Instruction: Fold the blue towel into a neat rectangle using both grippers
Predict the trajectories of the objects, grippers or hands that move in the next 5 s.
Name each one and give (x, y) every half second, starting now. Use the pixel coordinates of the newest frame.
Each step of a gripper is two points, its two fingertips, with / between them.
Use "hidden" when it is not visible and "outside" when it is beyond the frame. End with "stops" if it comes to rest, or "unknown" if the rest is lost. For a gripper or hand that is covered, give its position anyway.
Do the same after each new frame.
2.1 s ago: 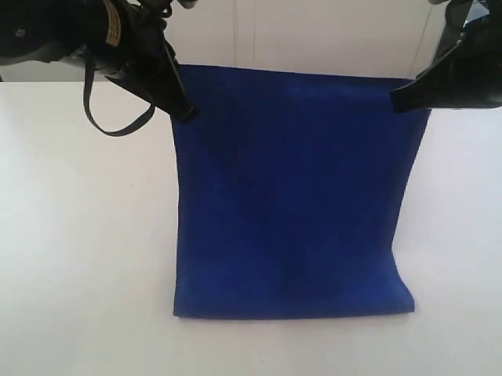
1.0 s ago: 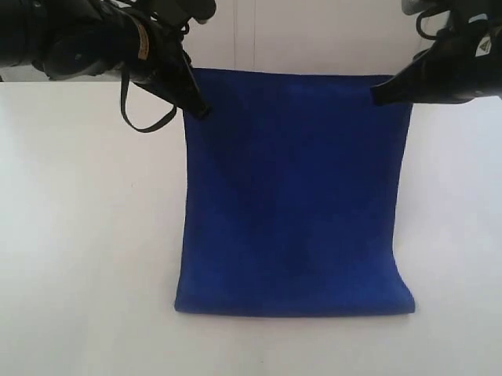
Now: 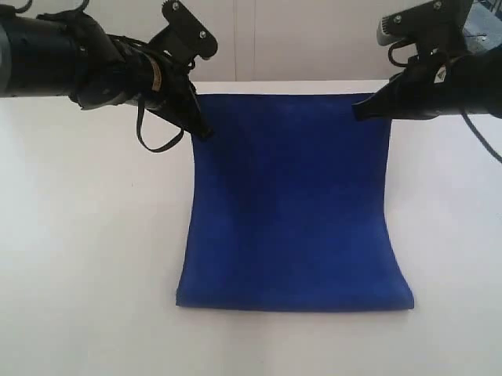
blue towel: (291, 206) (289, 204) (288, 207) (287, 215) (288, 222) stops
robot's left gripper: (194, 97)/(196, 99) (197, 96)/(200, 98) (196, 105)/(198, 106) (201, 116)/(203, 117) (195, 111)/(209, 123) (181, 114)/(200, 129) (163, 120)/(187, 125) stops
robot's right gripper: (387, 99)/(387, 99) (371, 101)/(372, 101) (365, 100)/(366, 100) (362, 114)/(362, 113) (349, 114)/(373, 106) (355, 130)/(376, 126) (347, 126)/(366, 123) (344, 135)/(357, 134) (350, 135)/(351, 135) (350, 129)/(352, 129) (341, 137)/(354, 137)

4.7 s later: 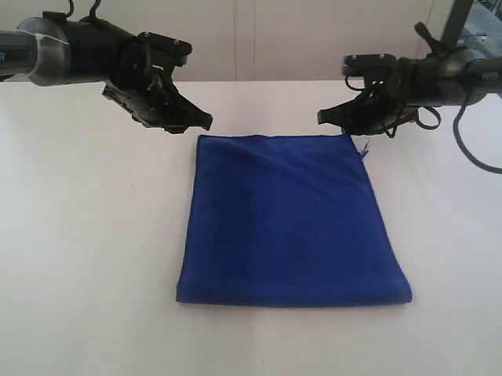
robot's left gripper: (165, 122)/(189, 127) (165, 122)/(189, 127) (165, 122)/(189, 127) (165, 123)/(189, 128) (145, 142)/(147, 143) (182, 195)/(184, 197) (194, 259)/(197, 261) (183, 282)/(185, 284) (168, 295)/(171, 297) (193, 254)/(196, 255) (208, 284)/(210, 285)
robot's right gripper: (342, 132)/(355, 132) (343, 138)/(350, 139) (353, 132)/(354, 132) (348, 136)/(365, 136) (380, 136)/(381, 136) (372, 188)/(372, 188) (377, 279)/(377, 279) (396, 300)/(397, 300) (407, 302)/(407, 302) (412, 284)/(412, 284) (408, 278)/(409, 278)

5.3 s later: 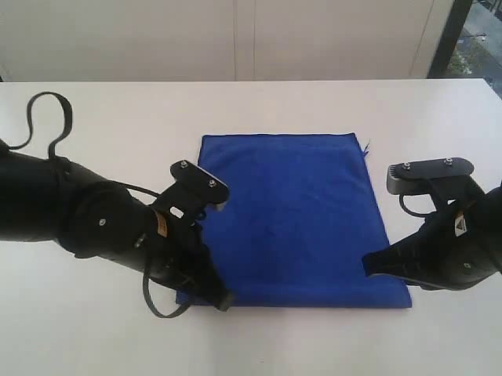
blue towel: (289, 225) (289, 225) (289, 225) (289, 225) (289, 225) (287, 226) (284, 228) (275, 240) (263, 254) (263, 241) (268, 218)
robot's left gripper: (208, 273)/(210, 274) (178, 275)/(180, 278) (179, 259)/(188, 288) (185, 256)/(192, 287) (186, 264)/(196, 305) (186, 271)/(194, 312) (187, 285)/(189, 301) (163, 316)/(164, 321) (134, 328)/(135, 333) (143, 282)/(144, 287) (164, 178)/(166, 183)
robot's right gripper: (408, 277)/(408, 277) (403, 278)/(404, 277) (392, 307)/(396, 277) (392, 314)/(392, 275) (388, 307)/(390, 269) (395, 317)/(395, 278) (394, 315)/(394, 295) (398, 304)/(398, 303) (398, 342)/(398, 341) (398, 268)/(398, 266) (391, 196)/(391, 195)

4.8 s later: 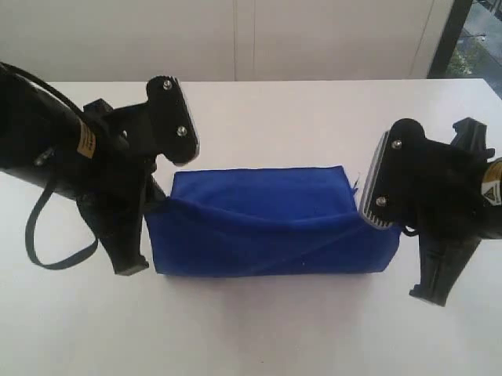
blue towel: (268, 225) (267, 208) (265, 190) (263, 191) (261, 192) (262, 197) stops
robot's left gripper: (158, 199)/(160, 203) (164, 154)/(166, 158) (176, 126)/(178, 130) (176, 123)/(179, 127) (181, 127)/(185, 133) (171, 115)/(189, 142) (145, 144)/(147, 145) (146, 149)/(148, 150) (164, 161)/(166, 161) (172, 161)/(174, 161) (169, 160)/(172, 160)
robot's right gripper: (395, 214)/(396, 213) (377, 169)/(378, 168) (358, 134)/(358, 133) (344, 133)/(344, 132) (336, 145)/(339, 136) (338, 146)/(351, 122) (378, 156)/(378, 155) (370, 202)/(370, 202) (362, 211)/(362, 211) (358, 213)/(359, 213) (355, 211)/(355, 211)

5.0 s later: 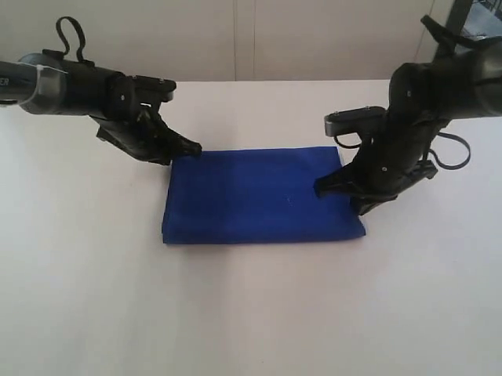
robot's left gripper: (169, 160)/(172, 160) (107, 151)/(110, 151) (102, 148)/(105, 148) (87, 130)/(90, 130) (37, 110)/(41, 110) outside outside stops
robot's right gripper: (355, 211)/(355, 211) (372, 232)/(372, 232) (357, 239)/(357, 239) (379, 210)/(380, 210) (417, 200)/(417, 200) (500, 156)/(500, 156) outside outside outside outside outside

